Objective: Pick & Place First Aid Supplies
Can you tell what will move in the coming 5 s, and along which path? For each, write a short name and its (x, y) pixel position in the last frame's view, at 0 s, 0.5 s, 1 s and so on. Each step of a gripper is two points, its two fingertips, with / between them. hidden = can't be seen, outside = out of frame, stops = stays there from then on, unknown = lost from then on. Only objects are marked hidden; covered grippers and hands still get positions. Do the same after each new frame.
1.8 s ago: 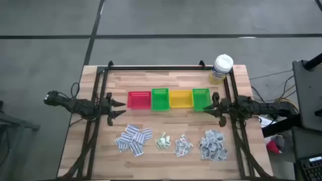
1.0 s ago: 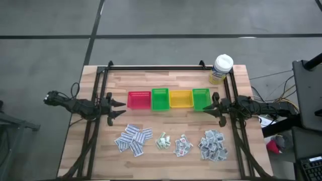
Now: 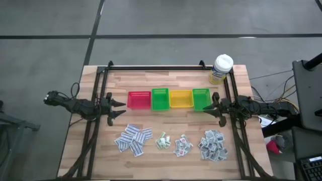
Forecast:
robot's right gripper: (203, 111)/(203, 110) (203, 111)/(203, 110) (203, 111)/(203, 110) (203, 111)/(203, 110) (203, 111)/(203, 110) (203, 111)/(203, 110) (203, 111)/(203, 110) (203, 111)/(203, 110) (203, 113)/(203, 111) (205, 122)/(204, 120) (207, 125)/(207, 124)

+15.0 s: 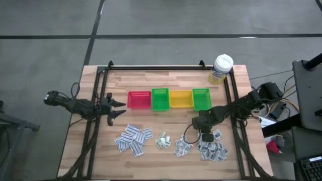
small gray first aid packet: (202, 134) (201, 134) (201, 134) (199, 134) (199, 133) (199, 130) (197, 128) (188, 123) (180, 119) (174, 115) (170, 113)
robot's left gripper: (126, 106)/(127, 112) (126, 106)/(127, 112) (126, 106)/(127, 112) (126, 106)/(127, 112) (126, 106)/(127, 112) (126, 106)/(127, 112) (126, 106)/(127, 112) (127, 106)/(127, 112) (130, 107)/(130, 113) (135, 109)/(135, 115) (150, 112)/(151, 119)
robot's right gripper: (201, 131)/(201, 130) (200, 132)/(200, 131) (200, 131)/(200, 131) (199, 130)/(199, 130) (199, 130)/(199, 130) (203, 128)/(203, 128) (199, 124)/(199, 124) (189, 122)/(189, 122) (177, 114)/(177, 114) (173, 111)/(173, 111) (172, 110)/(172, 110)

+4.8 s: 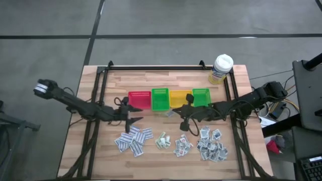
robot's left gripper: (144, 111)/(144, 117) (159, 112)/(160, 119) (164, 109)/(165, 116) (164, 109)/(166, 115) (165, 108)/(167, 114) (168, 109)/(169, 113) (168, 112)/(168, 112) (163, 110)/(163, 110) (151, 102)/(151, 102) (143, 96)/(143, 96) (140, 93)/(140, 93)
robot's right gripper: (172, 110)/(172, 110) (172, 110)/(172, 110) (172, 110)/(172, 110) (171, 110)/(171, 110) (171, 110)/(171, 110) (171, 110)/(171, 110) (171, 111)/(171, 111) (175, 116)/(175, 113) (180, 121)/(181, 119) (187, 121)/(187, 119) (194, 119)/(194, 117)

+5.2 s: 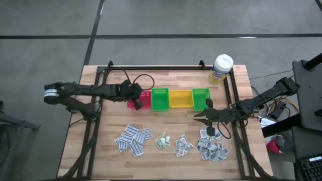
robot's left gripper: (139, 94)/(139, 94) (140, 98)/(140, 98) (141, 99)/(141, 99) (139, 96)/(141, 98) (144, 99)/(145, 101) (144, 108)/(144, 111) (140, 110)/(140, 113) (137, 109)/(137, 112) stops
robot's right gripper: (194, 120)/(194, 117) (194, 119)/(194, 117) (193, 120)/(193, 117) (193, 120)/(193, 117) (194, 119)/(194, 118) (195, 123)/(195, 121) (200, 127)/(200, 125) (204, 128)/(205, 126) (208, 129)/(209, 126) (209, 129)/(211, 126) (210, 129)/(212, 126)

